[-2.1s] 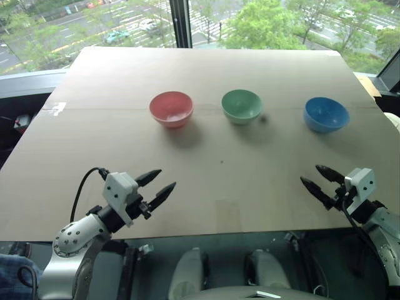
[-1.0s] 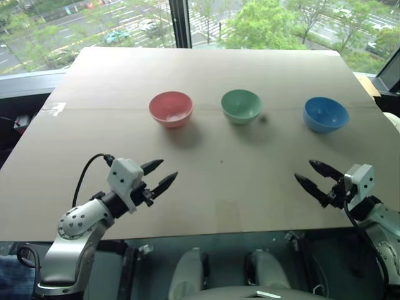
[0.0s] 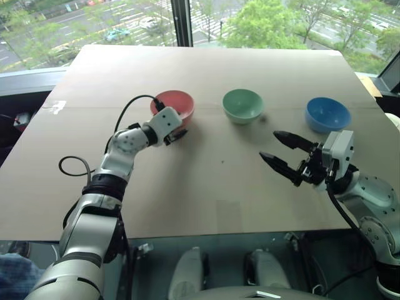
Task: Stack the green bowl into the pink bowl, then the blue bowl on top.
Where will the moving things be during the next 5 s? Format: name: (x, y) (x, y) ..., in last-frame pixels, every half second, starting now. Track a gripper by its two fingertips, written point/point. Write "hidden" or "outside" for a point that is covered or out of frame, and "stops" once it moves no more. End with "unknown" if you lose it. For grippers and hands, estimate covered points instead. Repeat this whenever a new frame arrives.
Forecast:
pink bowl: (171, 109) (171, 109) (203, 115) (231, 136) (235, 155) (236, 156) (231, 165) (232, 165) (235, 162) (229, 162) (229, 162)
green bowl: (242, 106) (242, 106) (242, 106) (242, 106) (242, 106) (242, 106) (242, 106) (240, 106) (237, 105) (234, 104) (234, 91)
blue bowl: (326, 115) (326, 115) (326, 115) (326, 115) (326, 115) (326, 115) (326, 115) (325, 114) (322, 112) (317, 111) (317, 111)
left gripper: (179, 116)/(188, 130) (175, 114)/(182, 127) (202, 127)/(207, 137) (224, 145)/(225, 158) (229, 148)/(224, 171) (220, 137)/(219, 168) (187, 142)/(197, 171) (157, 132)/(175, 156) (131, 134)/(154, 152) (122, 135)/(147, 153) (125, 133)/(150, 152)
right gripper: (273, 132)/(259, 152) (276, 131)/(261, 151) (278, 131)/(263, 150) (278, 131)/(262, 150) (277, 132)/(261, 150) (275, 129)/(260, 148) (267, 125)/(255, 145) (253, 113)/(244, 133) (240, 99)/(234, 116) (235, 107)/(230, 120) (238, 102)/(233, 112)

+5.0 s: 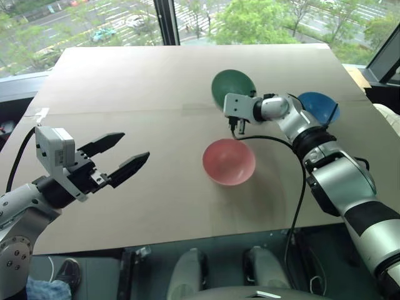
pink bowl: (229, 162) (229, 162) (228, 161) (227, 160) (229, 160) (233, 160) (236, 161) stops
green bowl: (234, 91) (226, 136) (223, 168) (223, 163) (228, 161) (231, 161) (235, 160) stops
blue bowl: (317, 111) (319, 111) (322, 112) (322, 112) (322, 112) (322, 112) (315, 107) (306, 99) (252, 118) (239, 154) (239, 154)
left gripper: (125, 133)/(150, 152) (142, 127)/(162, 148) (155, 125)/(171, 148) (160, 126)/(175, 149) (164, 127)/(178, 151) (164, 126)/(177, 150) (164, 127)/(177, 150) (164, 127)/(177, 151) (166, 125)/(178, 149) (166, 127)/(178, 151) (159, 133)/(173, 156)
right gripper: (238, 102)/(233, 112) (225, 150)/(228, 164) (230, 156)/(238, 182) (263, 128)/(265, 158) (314, 120)/(307, 141) (321, 114)/(313, 131) (314, 114)/(309, 126) (308, 112)/(304, 121) (255, 137)/(252, 147) (246, 148)/(247, 169) (281, 137)/(275, 155)

